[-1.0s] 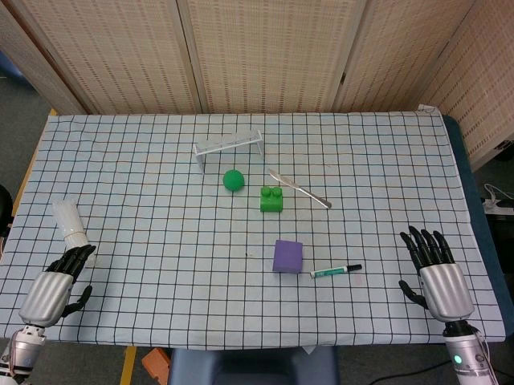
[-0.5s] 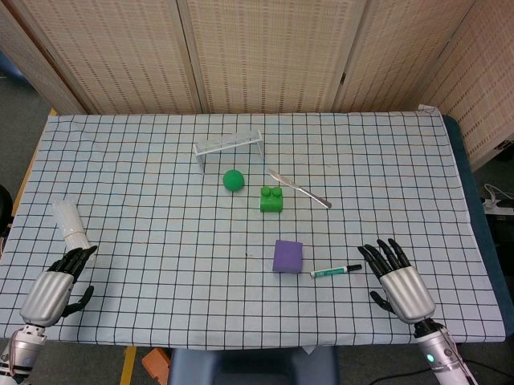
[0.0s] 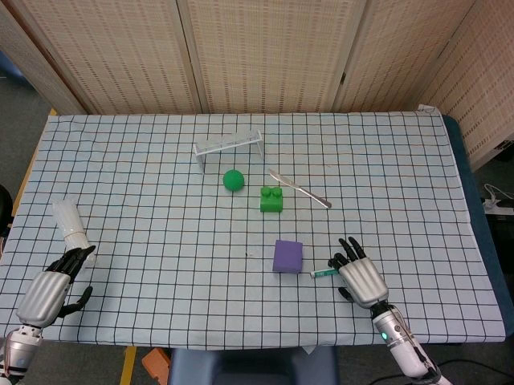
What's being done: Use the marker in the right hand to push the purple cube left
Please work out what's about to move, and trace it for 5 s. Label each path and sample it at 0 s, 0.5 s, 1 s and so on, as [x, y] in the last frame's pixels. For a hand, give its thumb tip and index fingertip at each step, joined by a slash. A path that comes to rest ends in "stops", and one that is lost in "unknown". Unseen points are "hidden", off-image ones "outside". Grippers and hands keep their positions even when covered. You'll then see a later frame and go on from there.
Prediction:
purple cube: [288, 257] [288, 257] [288, 257] [288, 257] [288, 257] [288, 257] [288, 257] [288, 257] [286, 257] [276, 257] [250, 260]
green marker with black cap: [337, 271] [337, 271] [337, 271] [339, 273] [341, 274] [344, 275] [349, 274] [355, 263] [336, 258] [316, 255] [291, 253]
right robot hand: [340, 289]/[330, 263] [331, 286]/[324, 265] [329, 280]/[324, 265] [330, 279]/[326, 266] [331, 279]/[327, 267] [333, 280]/[329, 268] [338, 278]/[335, 265] [346, 267]/[343, 255] [327, 262]/[324, 250] [306, 260]/[302, 248] [281, 259]/[277, 246]

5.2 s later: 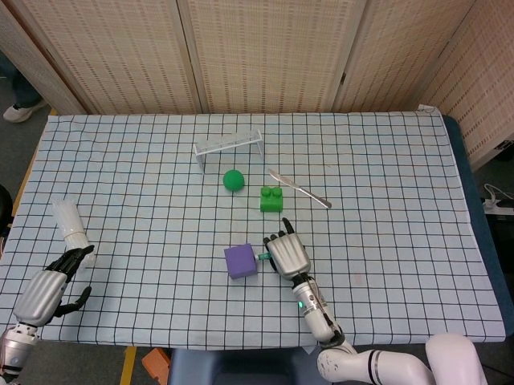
purple cube: [240, 261] [222, 269] [206, 274] [185, 279] [165, 284] [157, 285] stops
green marker with black cap: [280, 253] [262, 259] [245, 265] [225, 268] [205, 273] [198, 274] [225, 266] [283, 263] [325, 278] [320, 291] [321, 289]
right robot hand: [271, 259]/[267, 245] [253, 266]/[247, 253] [236, 272]/[229, 260] [216, 275]/[209, 262] [197, 280]/[188, 267] [190, 281]/[180, 269] [216, 274]/[207, 261] [274, 270]/[267, 257] [322, 281]/[316, 261] [357, 284]/[347, 242] [421, 289]/[424, 241]

